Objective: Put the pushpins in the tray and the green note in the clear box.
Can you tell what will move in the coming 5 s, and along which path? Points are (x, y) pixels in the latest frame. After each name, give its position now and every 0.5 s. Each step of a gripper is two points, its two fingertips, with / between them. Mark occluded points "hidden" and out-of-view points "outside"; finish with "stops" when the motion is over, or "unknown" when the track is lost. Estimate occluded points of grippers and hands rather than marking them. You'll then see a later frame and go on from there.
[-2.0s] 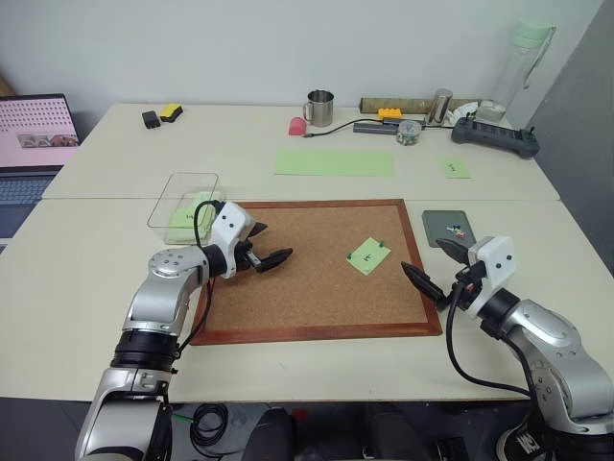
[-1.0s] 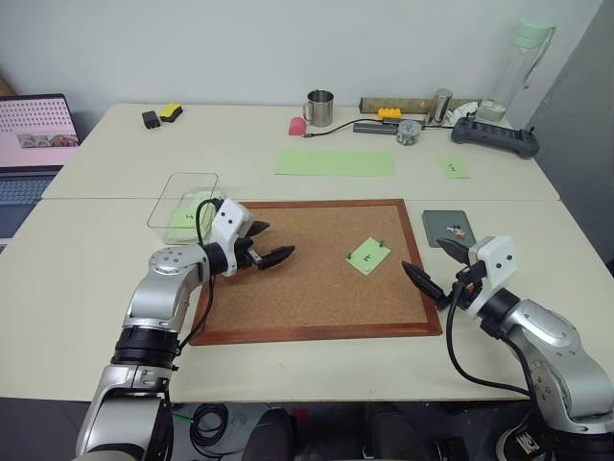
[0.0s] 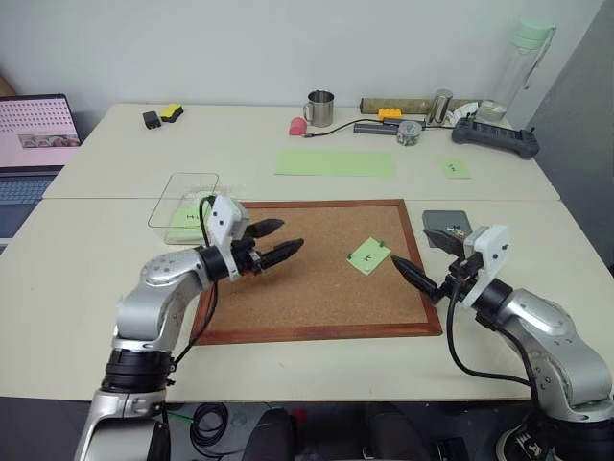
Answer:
left gripper: (304, 240)/(284, 222) (316, 252)/(308, 245) (323, 275)/(320, 273) stops
right gripper: (390, 255)/(423, 230) (379, 250)/(413, 230) (369, 246)/(402, 229) (361, 244)/(391, 230) (367, 239)/(380, 232) (369, 235)/(379, 230) (372, 230)/(377, 227) (376, 223)/(379, 221) (402, 221)/(406, 219) (429, 219)/(433, 218) (420, 228)/(438, 221)

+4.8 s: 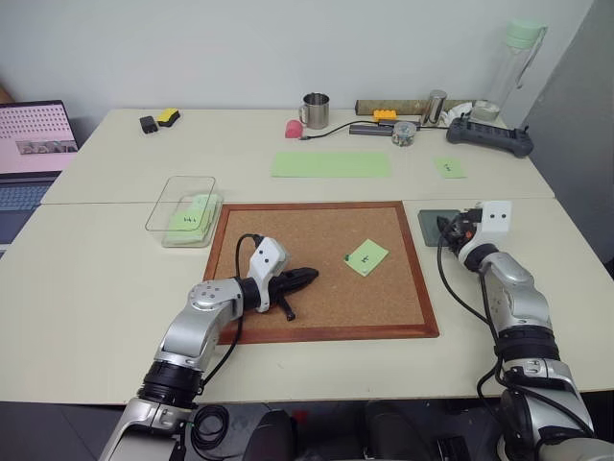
white pushpin: (365, 270) (364, 270) (364, 270) (364, 270) (364, 270) hidden hidden hidden hidden hidden (439, 227)
right gripper: (436, 217)/(453, 214) (395, 245)/(415, 231) (353, 272)/(378, 248) (346, 276)/(363, 259) (359, 263)/(366, 255) (381, 239)/(386, 234) (403, 215)/(406, 213) (431, 218)/(436, 216) (416, 211)/(443, 203) (364, 238)/(392, 222) (327, 257)/(348, 241)

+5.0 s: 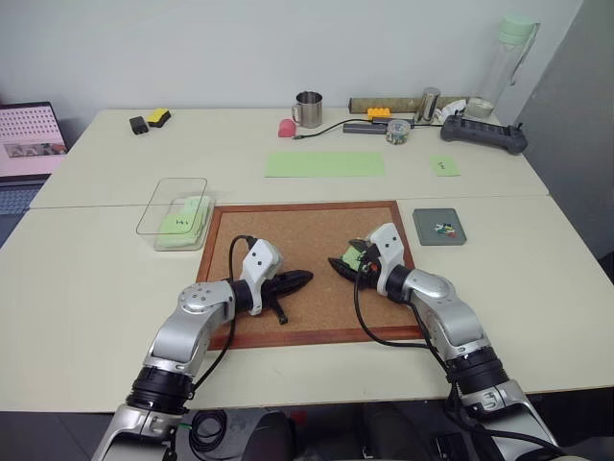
green paper note: (361, 255) (360, 255) (374, 233) (382, 237) (362, 258) (361, 239) (353, 226) (352, 223) (357, 224) (363, 225) (372, 238)
left gripper: (314, 275)/(311, 273) (314, 275)/(311, 273) (314, 273)/(311, 272) (319, 255)/(312, 251) (330, 232)/(313, 225) (346, 237)/(329, 229) (359, 232)/(344, 225) (364, 230)/(353, 224) (365, 231)/(357, 227) (366, 233)/(362, 231) (373, 245)/(369, 243)
right gripper: (327, 257)/(348, 241) (331, 254)/(335, 250) (341, 236)/(344, 232) (351, 232)/(353, 229) (350, 232)/(352, 228) (359, 209)/(360, 204) (353, 193)/(355, 189) (366, 191)/(369, 186) (396, 195)/(399, 191) (426, 199)/(430, 196) (446, 213)/(450, 211)

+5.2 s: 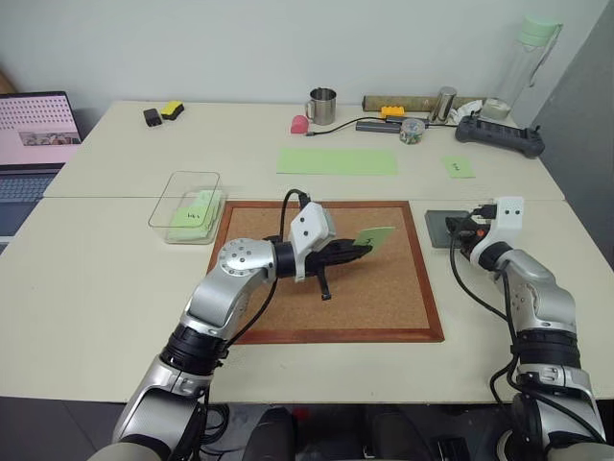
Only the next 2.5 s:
green paper note: (372, 241) (369, 245) (304, 225) (224, 211) (192, 207) (191, 207)
left gripper: (372, 248)/(369, 246) (370, 251)/(367, 249) (306, 224)/(303, 223) (229, 197)/(224, 197) (221, 194)/(198, 188) (274, 215)/(248, 192)
right gripper: (445, 219)/(449, 217) (444, 213)/(465, 213) (405, 217)/(438, 203) (357, 229)/(386, 201) (349, 233)/(377, 201) (375, 233)/(403, 204)

